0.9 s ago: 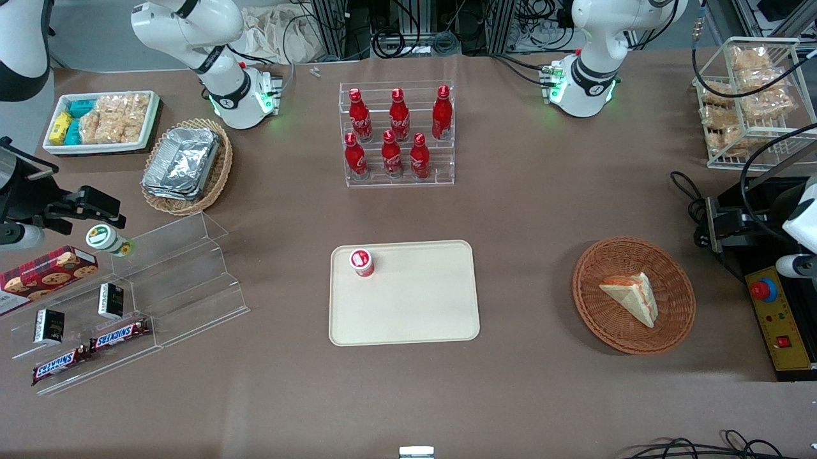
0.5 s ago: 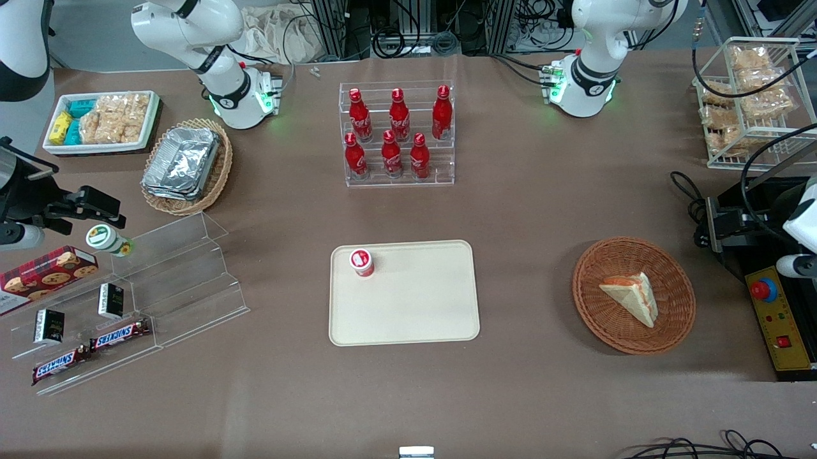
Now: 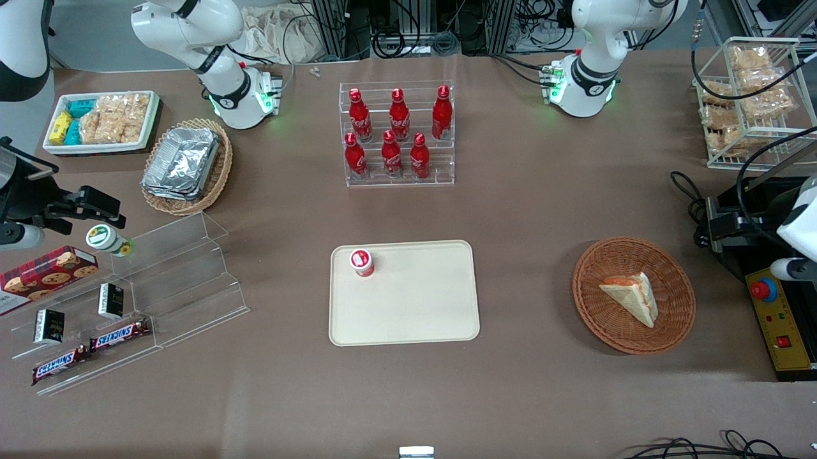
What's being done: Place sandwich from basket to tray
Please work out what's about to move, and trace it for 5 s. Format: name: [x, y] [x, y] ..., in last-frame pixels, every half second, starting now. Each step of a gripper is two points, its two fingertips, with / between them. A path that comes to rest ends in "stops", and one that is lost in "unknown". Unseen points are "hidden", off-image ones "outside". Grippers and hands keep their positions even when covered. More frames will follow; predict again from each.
triangular sandwich: [632, 297] [632, 297] [632, 297] [632, 297] [632, 297] [632, 297] [632, 297] [635, 297] [627, 287] [609, 269] [591, 251]
gripper: [713, 238]/[767, 237] [674, 267]/[719, 260] [641, 279]/[679, 263] [637, 289]/[670, 269] [636, 294]/[664, 269] [634, 299]/[658, 273] [630, 297]/[652, 273] [634, 292]/[644, 281] [651, 270]/[655, 266] [650, 240]/[656, 236] [619, 234]/[626, 232]

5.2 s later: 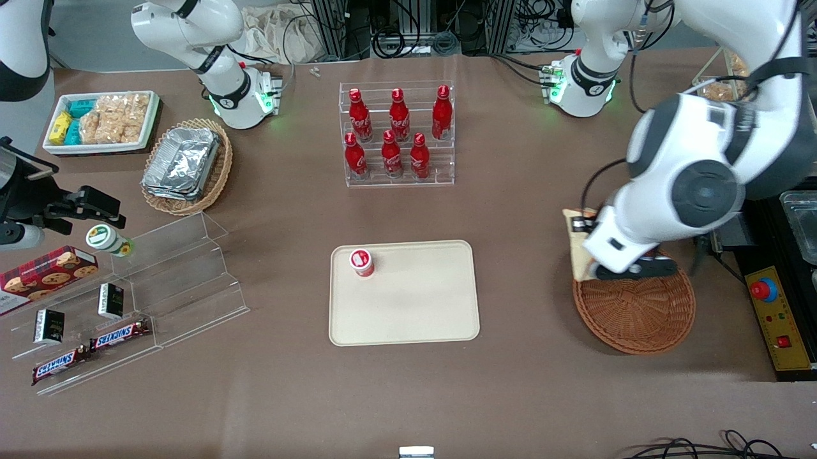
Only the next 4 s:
triangular sandwich: [583, 244] [516, 271] [484, 288] [464, 289] stops
gripper: [589, 229]/[597, 228] [517, 253]/[524, 252] [481, 272]/[488, 271] [461, 275]/[469, 274] [456, 276]/[474, 273] [464, 280]/[499, 273] [546, 260]/[589, 258] [607, 260]/[656, 260] [652, 256]/[702, 255]

